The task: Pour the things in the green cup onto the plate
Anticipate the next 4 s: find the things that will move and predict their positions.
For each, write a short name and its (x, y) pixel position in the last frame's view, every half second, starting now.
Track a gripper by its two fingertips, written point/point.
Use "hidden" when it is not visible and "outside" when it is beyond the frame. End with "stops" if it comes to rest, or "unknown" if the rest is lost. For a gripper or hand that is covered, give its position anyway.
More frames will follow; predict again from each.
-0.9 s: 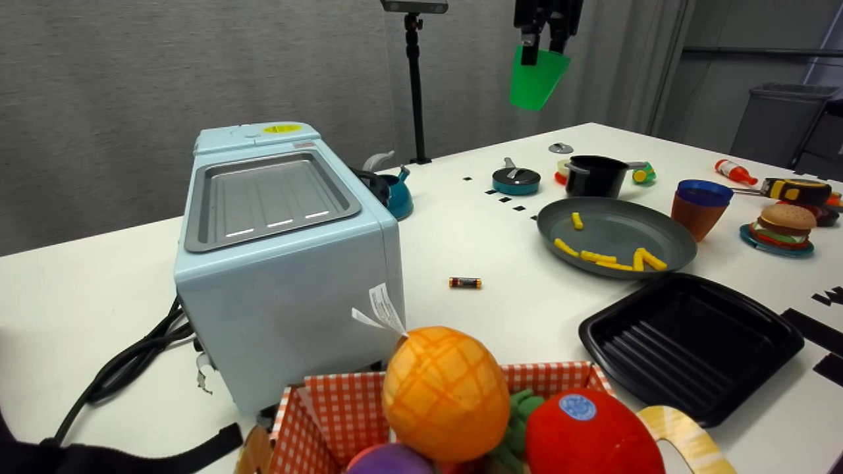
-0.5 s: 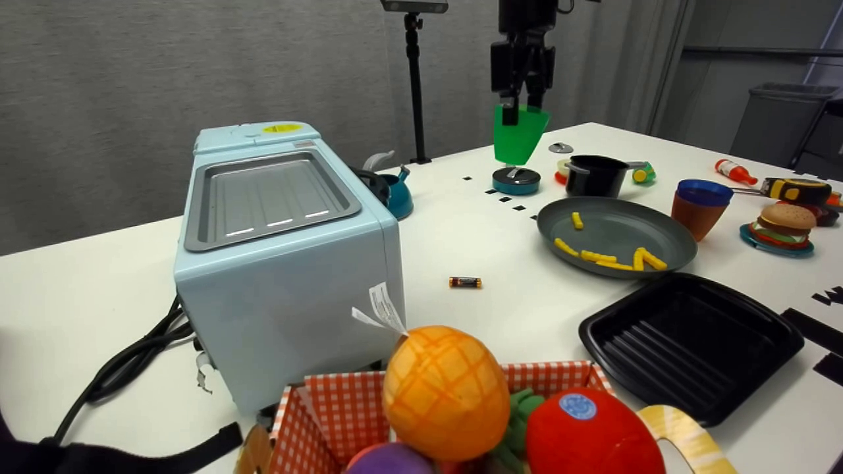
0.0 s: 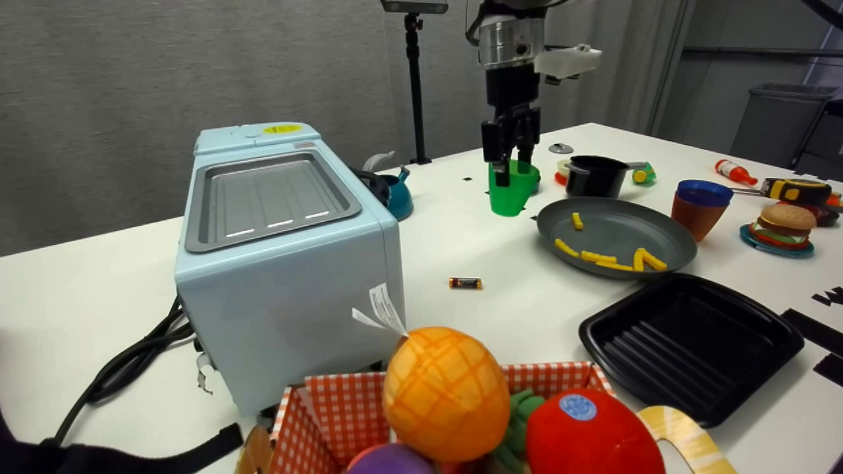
green plastic cup: (512, 188) (515, 213) (516, 221) stops
gripper: (525, 172)/(506, 185) (527, 198)/(509, 213) (532, 197)/(507, 216) (528, 188)/(503, 206) (529, 160)/(503, 177) (557, 152)/(530, 169) (577, 156)/(549, 173) stops

